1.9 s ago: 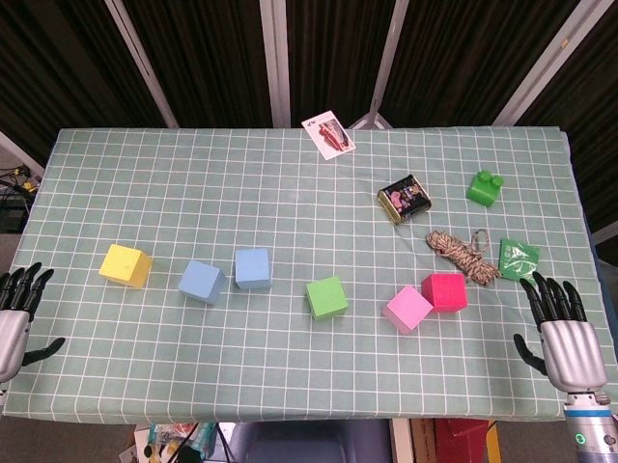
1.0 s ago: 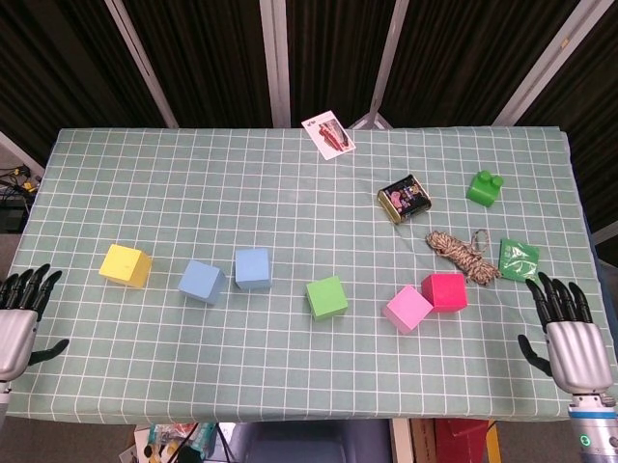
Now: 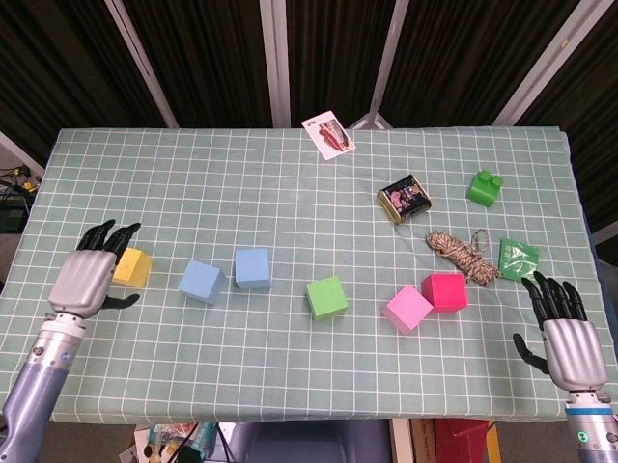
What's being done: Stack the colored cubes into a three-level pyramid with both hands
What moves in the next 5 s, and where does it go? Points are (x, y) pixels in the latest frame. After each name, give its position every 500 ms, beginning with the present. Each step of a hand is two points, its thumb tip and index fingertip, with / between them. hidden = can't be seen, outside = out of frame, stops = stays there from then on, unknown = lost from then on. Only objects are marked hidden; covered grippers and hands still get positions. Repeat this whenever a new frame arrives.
light blue cube: (253, 268) (253, 268) (253, 268) (253, 268) (259, 273) (275, 293) (292, 308) (291, 303) stops
left robot hand: (138, 296)/(139, 225) (202, 287)/(214, 220) (229, 288)/(242, 225) (243, 288)/(257, 231) (251, 292)/(266, 239) (267, 311)/(284, 258) (282, 325)/(301, 271) (283, 321)/(300, 267) stops

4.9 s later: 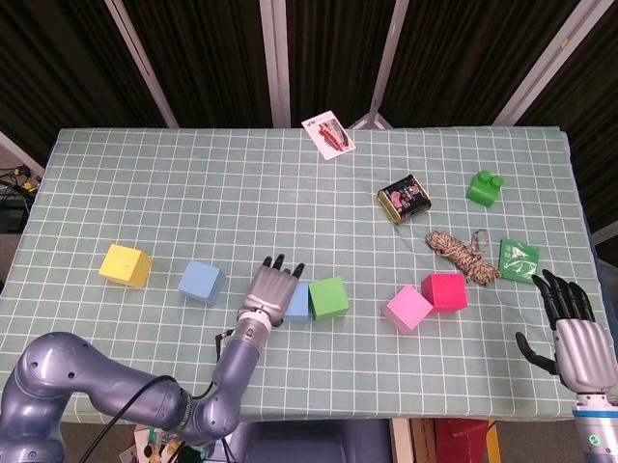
left robot hand: (282, 321)/(302, 264) (280, 323)/(302, 266) (266, 311)/(289, 249) (199, 314)/(216, 244) (127, 345)/(129, 273) (96, 363)/(92, 291) (99, 361)/(95, 289) (97, 354)/(92, 281) stops
right robot hand: (519, 334)/(533, 276) (519, 334)/(533, 276) (520, 334)/(535, 277) (516, 335)/(527, 277) (489, 330)/(488, 271) (430, 332)/(411, 276) (365, 335)/(335, 284) (343, 327)/(314, 279) (336, 323)/(309, 275) (332, 324)/(308, 273) (336, 322)/(315, 270)

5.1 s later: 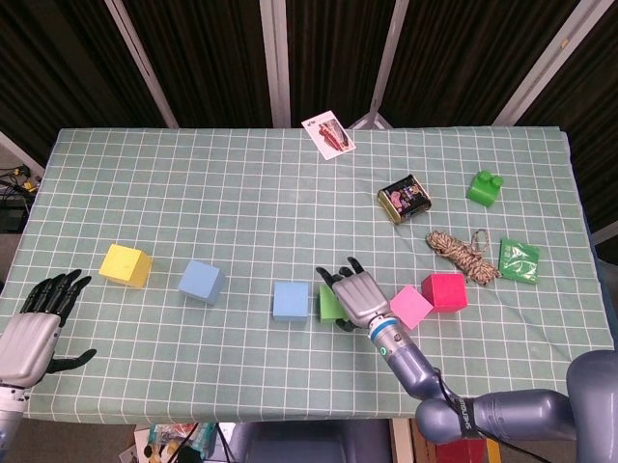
right robot hand: (337, 321)/(317, 269) (336, 321)/(319, 268) (332, 322)/(316, 269) (331, 321)/(317, 267) (330, 321)/(315, 268) (328, 322)/(314, 269) (327, 322)/(313, 268) (328, 323)/(312, 270) (327, 327)/(310, 272) (326, 327)/(306, 270) (352, 319)/(325, 262)

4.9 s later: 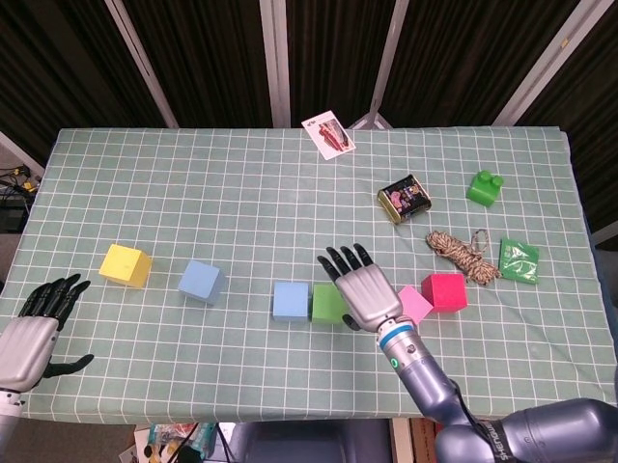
pink cube: (408, 310) hidden (408, 310) (408, 310) (408, 310) (408, 310) (405, 311) (396, 310) (383, 309) (370, 307) (371, 305)
right robot hand: (344, 316)/(319, 258) (386, 328)/(349, 280) (404, 330)/(363, 286) (413, 328)/(373, 284) (423, 327)/(382, 283) (429, 329)/(388, 285) (420, 328)/(384, 279) (410, 325)/(383, 271) (394, 327)/(376, 268) (378, 325)/(362, 267) (376, 323)/(361, 265)

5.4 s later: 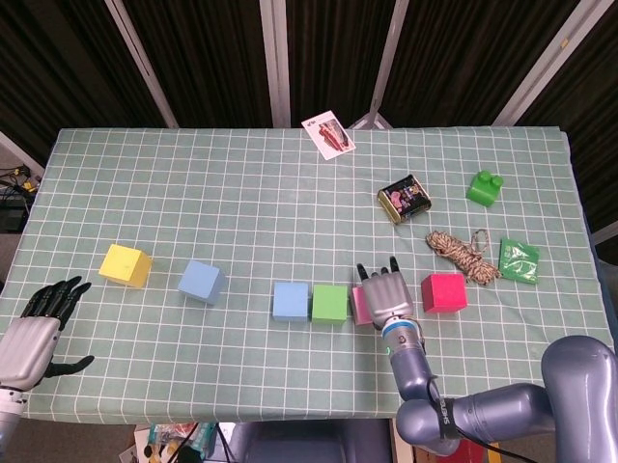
right robot hand: (375, 323)/(358, 265) (372, 324)/(356, 266) (377, 321)/(366, 262) (374, 324)/(366, 265) (371, 325)/(366, 266) (368, 326)/(365, 267) (367, 325)/(364, 266) stops

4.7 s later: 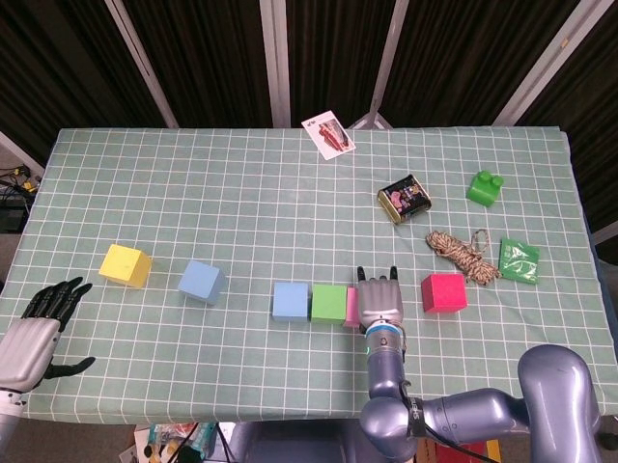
left robot hand: (94, 359)/(91, 285) (94, 359)/(92, 286) (95, 360)/(92, 286) (95, 360)/(92, 286) (94, 360)/(92, 286) (94, 360)/(92, 287) (93, 361)/(92, 288) (95, 362)/(94, 289) (104, 358)/(105, 288) (132, 339)/(143, 273) (152, 317)/(172, 254)
right robot hand: (362, 327)/(359, 268) (362, 326)/(360, 266) (361, 328)/(359, 268) (360, 327)/(357, 267) (359, 329)/(355, 267) (357, 326)/(351, 262) (365, 304)/(356, 235) (409, 330)/(403, 258) (422, 347)/(417, 275) (420, 350)/(416, 277) (418, 352)/(415, 278)

